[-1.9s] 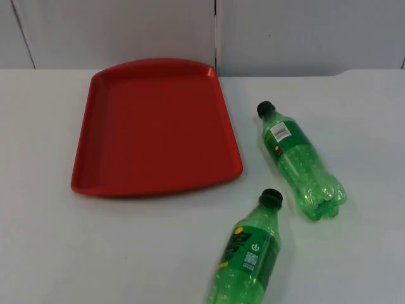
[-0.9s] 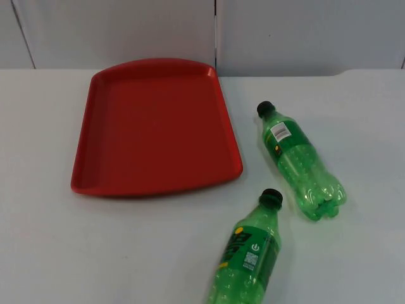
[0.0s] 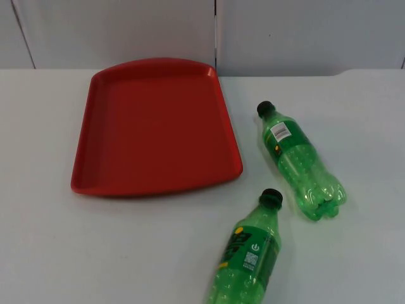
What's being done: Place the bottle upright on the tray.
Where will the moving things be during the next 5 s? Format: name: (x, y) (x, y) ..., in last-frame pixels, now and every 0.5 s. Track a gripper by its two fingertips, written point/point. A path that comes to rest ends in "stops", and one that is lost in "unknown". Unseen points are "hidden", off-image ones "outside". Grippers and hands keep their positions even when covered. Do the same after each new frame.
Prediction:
left gripper: outside outside outside (106, 79)/(192, 99) (135, 120)/(221, 146) (171, 171)/(258, 205) (208, 222)/(296, 264) (215, 240)/(299, 280) (219, 250)/(301, 289) (227, 257)/(289, 287) (230, 263)/(276, 288)

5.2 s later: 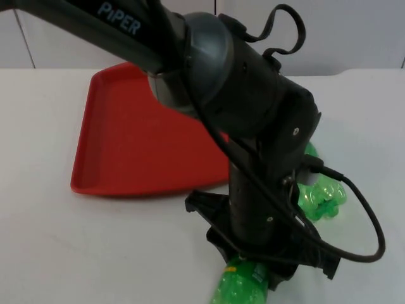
green plastic soda bottle: (251, 269) (261, 198) (197, 75) (158, 2) hidden hidden (117, 7) (130, 16) (140, 40) (144, 67) (146, 75)
left gripper: (228, 265)/(273, 290) (243, 163)/(293, 189) outside outside outside outside outside outside (123, 15)/(157, 21) (127, 42)/(162, 48) (129, 52)/(164, 58)

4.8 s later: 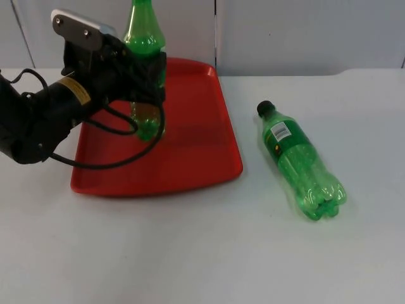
left gripper: (128, 51)/(164, 57) (130, 53)/(165, 59) (128, 57)/(166, 64) (119, 69)/(163, 79) (109, 81)/(161, 94) (95, 84)/(155, 100) (62, 48)/(133, 70) (11, 11)/(57, 20) outside outside outside

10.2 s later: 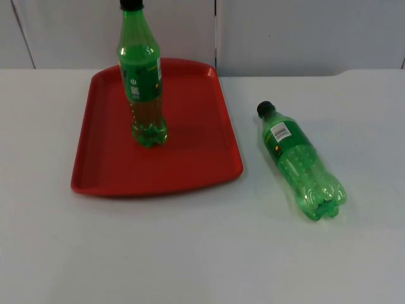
green plastic soda bottle: (301, 163) (301, 163) (301, 163) (301, 163) (301, 163) (301, 163) (302, 162) (306, 160) (305, 106) hidden hidden
right gripper: outside outside outside outside (315, 41)/(381, 39) (264, 111)/(325, 103) (263, 148)/(319, 137) (272, 150)/(314, 139) (270, 96)/(308, 84) outside outside

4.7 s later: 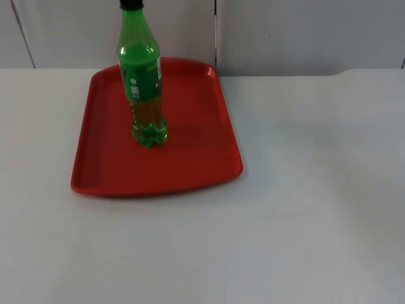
green plastic soda bottle: hidden hidden hidden (197, 12) (195, 24) (196, 35) (199, 44) (200, 50) stops
right gripper: outside outside outside outside (173, 4)/(208, 1) (176, 10)/(210, 7) (181, 21)/(213, 17) (183, 29)/(215, 24) (181, 33)/(214, 28) (178, 36)/(216, 31) (171, 38)/(224, 31)

